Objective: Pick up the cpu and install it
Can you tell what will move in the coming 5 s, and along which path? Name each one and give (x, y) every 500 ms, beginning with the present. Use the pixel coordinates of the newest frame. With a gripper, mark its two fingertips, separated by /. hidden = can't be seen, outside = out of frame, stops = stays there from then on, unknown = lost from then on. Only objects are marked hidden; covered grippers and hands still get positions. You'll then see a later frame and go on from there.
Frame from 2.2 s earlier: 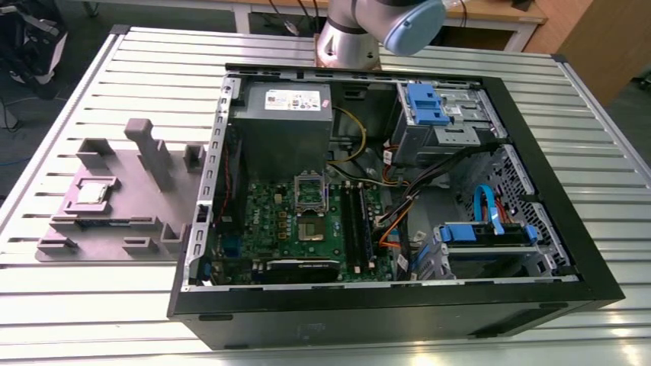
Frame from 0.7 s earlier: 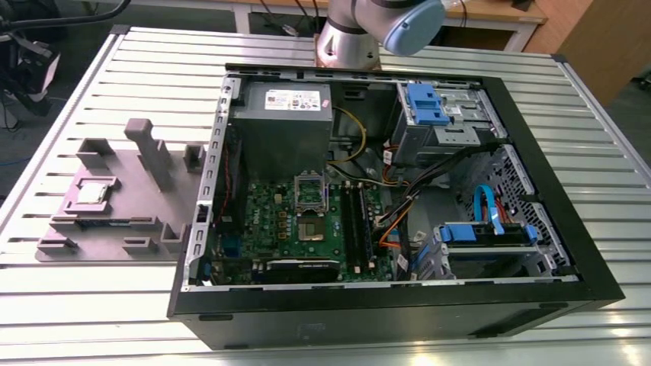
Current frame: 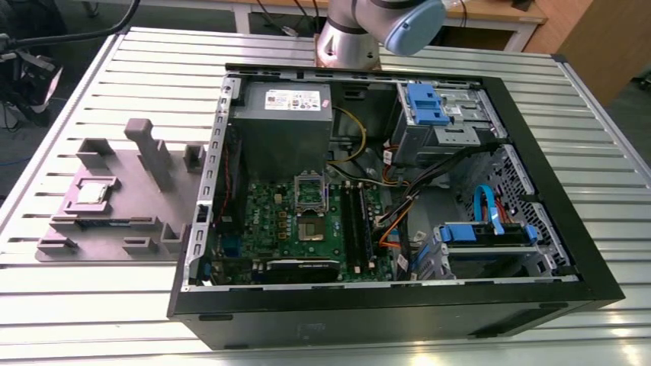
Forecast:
gripper: (49, 132)/(49, 132) (50, 139)/(50, 139) (51, 145)/(51, 145) (52, 149)/(52, 149) (52, 150)/(52, 150) (57, 150)/(57, 150) (63, 153)/(63, 153) (67, 159)/(67, 159) stops

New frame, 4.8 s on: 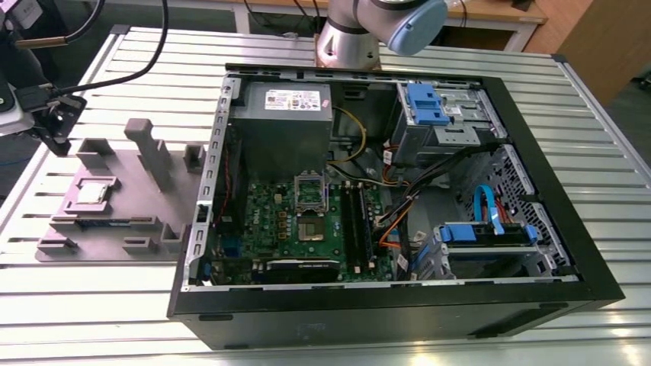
gripper: (68, 160)/(68, 160) (70, 162)/(70, 162) (73, 165)/(72, 165) (73, 166)/(73, 166) (75, 168)/(74, 168) (77, 172)/(77, 172) (80, 176)/(80, 176) (83, 179)/(83, 179) (84, 182)/(84, 182) stops

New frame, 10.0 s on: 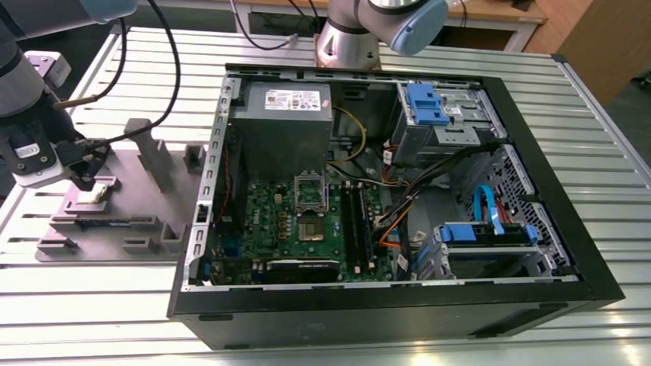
gripper: (94, 195)/(94, 195) (96, 195)/(92, 195) (102, 195)/(85, 195) (107, 195)/(77, 195) (109, 194)/(75, 194) (110, 194)/(75, 195) (110, 195)/(75, 197) (111, 198)/(76, 199) stops

